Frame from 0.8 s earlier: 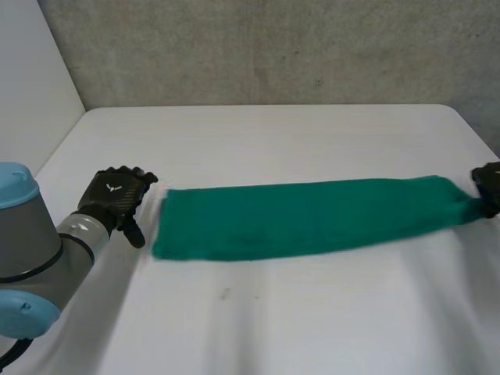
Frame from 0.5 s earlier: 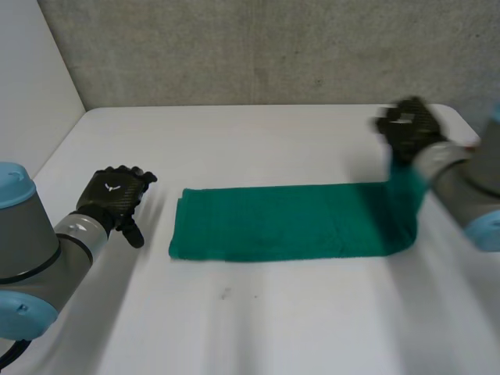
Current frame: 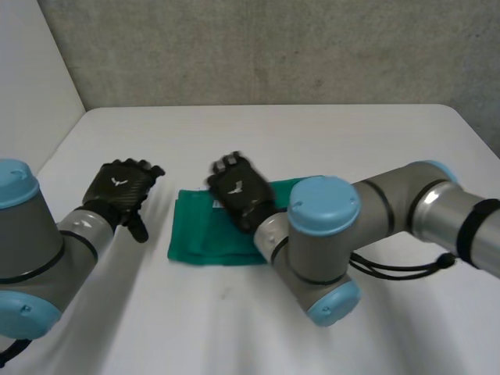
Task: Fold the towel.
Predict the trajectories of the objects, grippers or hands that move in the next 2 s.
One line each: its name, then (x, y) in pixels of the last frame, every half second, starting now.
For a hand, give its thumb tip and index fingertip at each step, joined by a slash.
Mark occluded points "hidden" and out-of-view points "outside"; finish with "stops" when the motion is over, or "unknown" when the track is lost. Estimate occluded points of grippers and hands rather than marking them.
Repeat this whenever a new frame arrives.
left robot hand: (143, 239)/(162, 173) (157, 232)/(175, 164) (172, 224)/(187, 154) (216, 233)/(226, 169) (227, 259)/(235, 197)
right robot hand: (234, 224)/(210, 184) (231, 230)/(206, 191) (229, 237)/(201, 197) (263, 240)/(242, 192) (281, 248)/(264, 195)

